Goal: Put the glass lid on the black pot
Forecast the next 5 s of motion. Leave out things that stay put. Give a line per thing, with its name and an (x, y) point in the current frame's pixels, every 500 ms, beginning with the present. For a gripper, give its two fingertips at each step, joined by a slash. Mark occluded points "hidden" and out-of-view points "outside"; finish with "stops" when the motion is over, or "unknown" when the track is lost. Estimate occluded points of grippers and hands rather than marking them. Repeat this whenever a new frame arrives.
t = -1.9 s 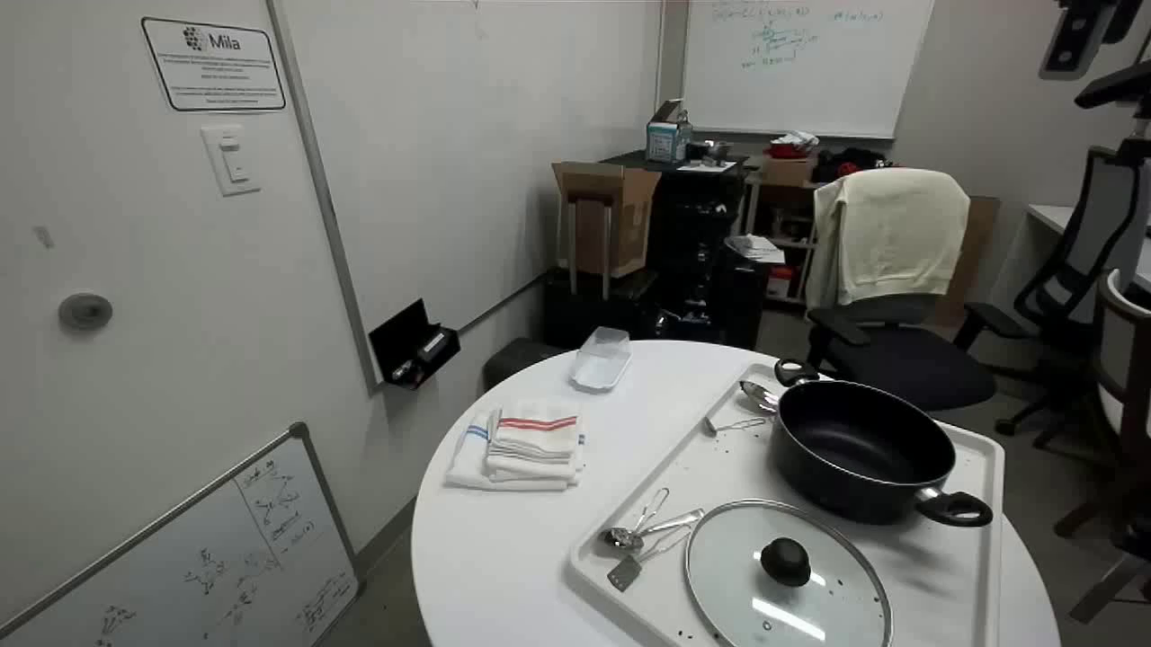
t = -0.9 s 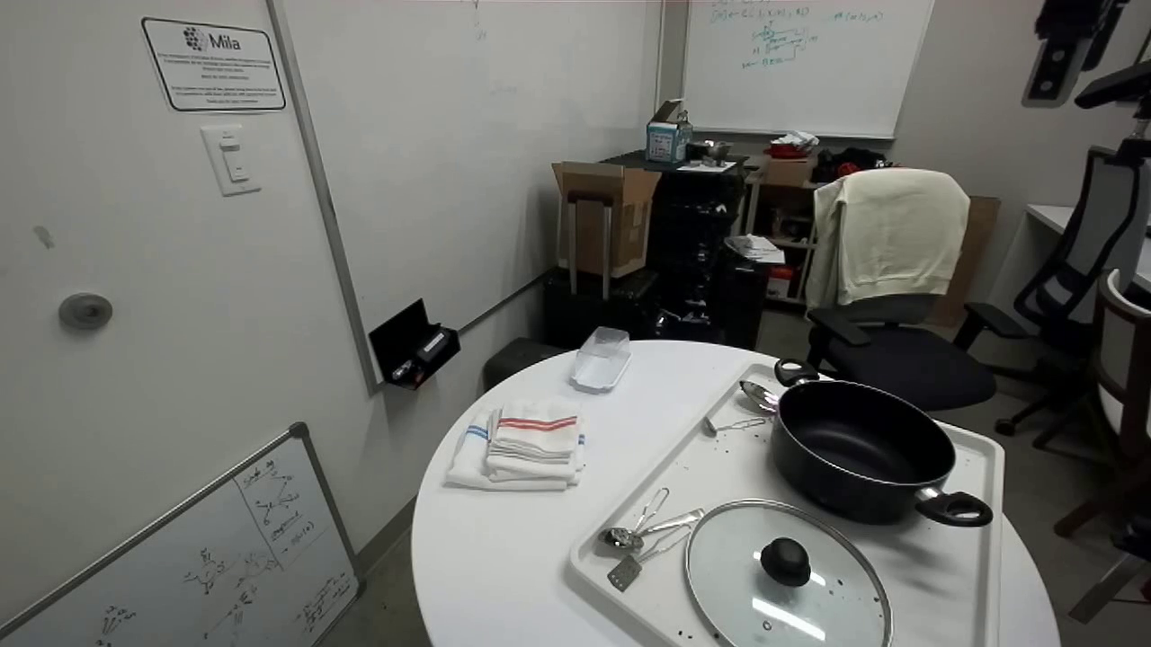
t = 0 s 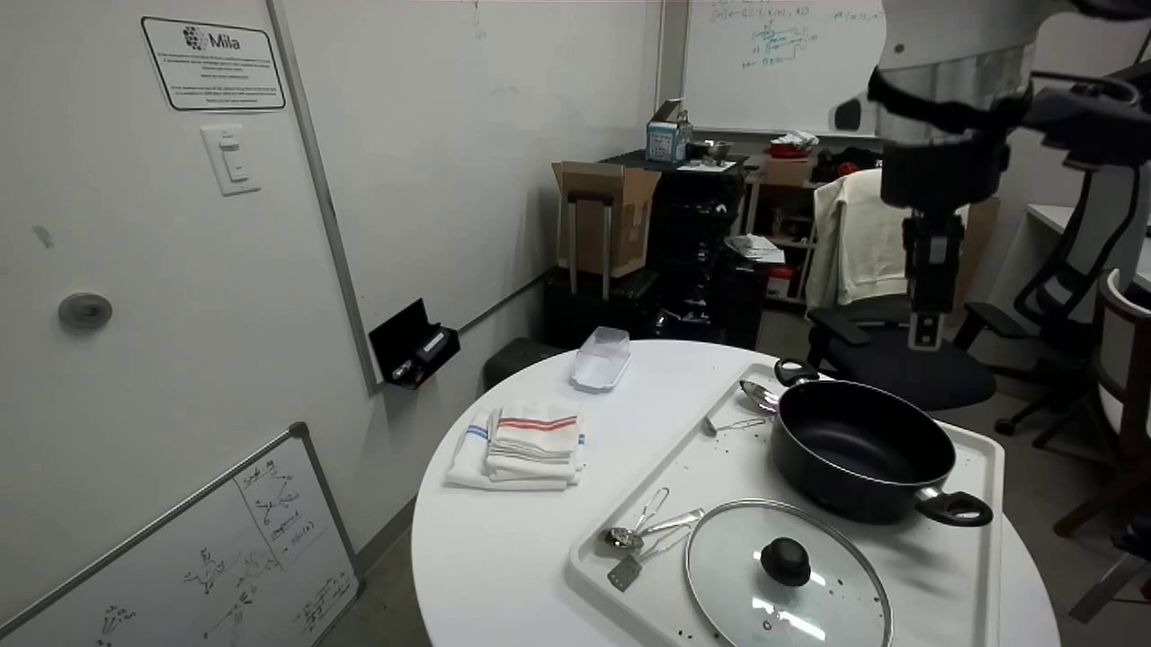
glass lid with black knob: (788, 580) (788, 580) (788, 580) (788, 580) (788, 580) (788, 580) (788, 580) (787, 579) (786, 577) (797, 568) (816, 554)
gripper: (917, 295)/(919, 340) (891, 393)/(906, 447) (862, 451)/(884, 514) (841, 491)/(860, 555) (820, 508)/(834, 571) (792, 522)/(803, 584) (778, 525)/(787, 585) (781, 542)/(785, 578) (780, 541)/(784, 574) (775, 528)/(780, 560) (782, 511)/(788, 545)

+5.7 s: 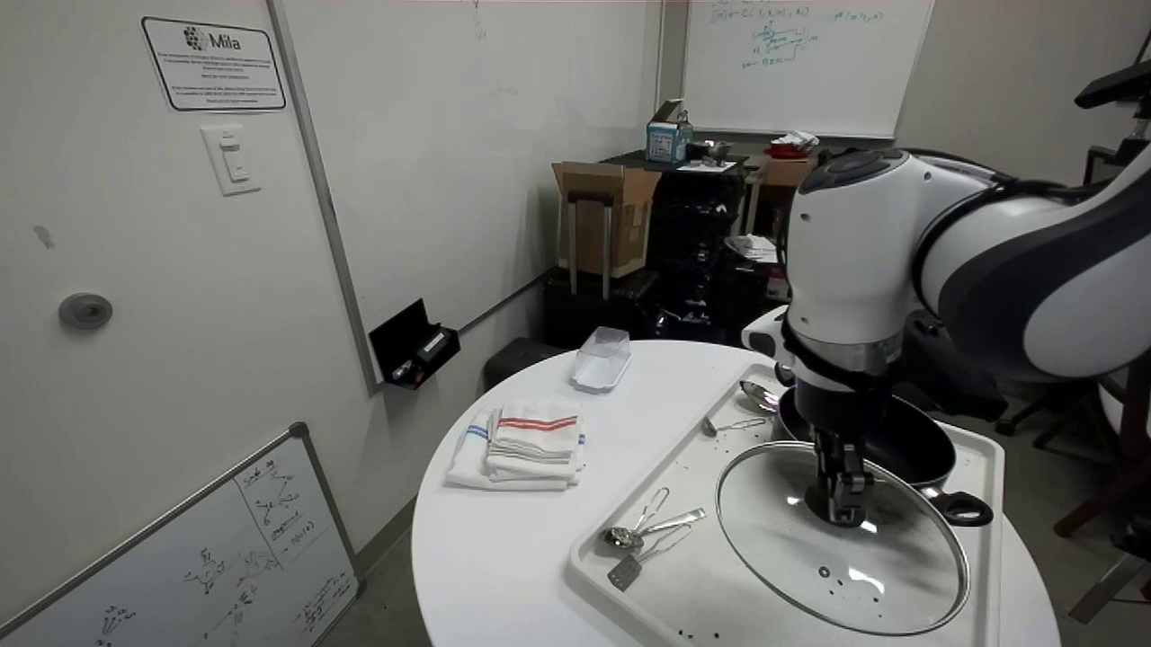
glass lid with black knob: (842, 536) (864, 498) (886, 460) (901, 429) (903, 421) (894, 424) (880, 424) (868, 425) stops
gripper: (824, 481)/(835, 515) (854, 442)/(863, 472) (882, 415)/(884, 440) (897, 387)/(893, 407) (903, 381)/(896, 398) (894, 393)/(884, 409) (883, 391)/(871, 405) (874, 394)/(860, 407) stops

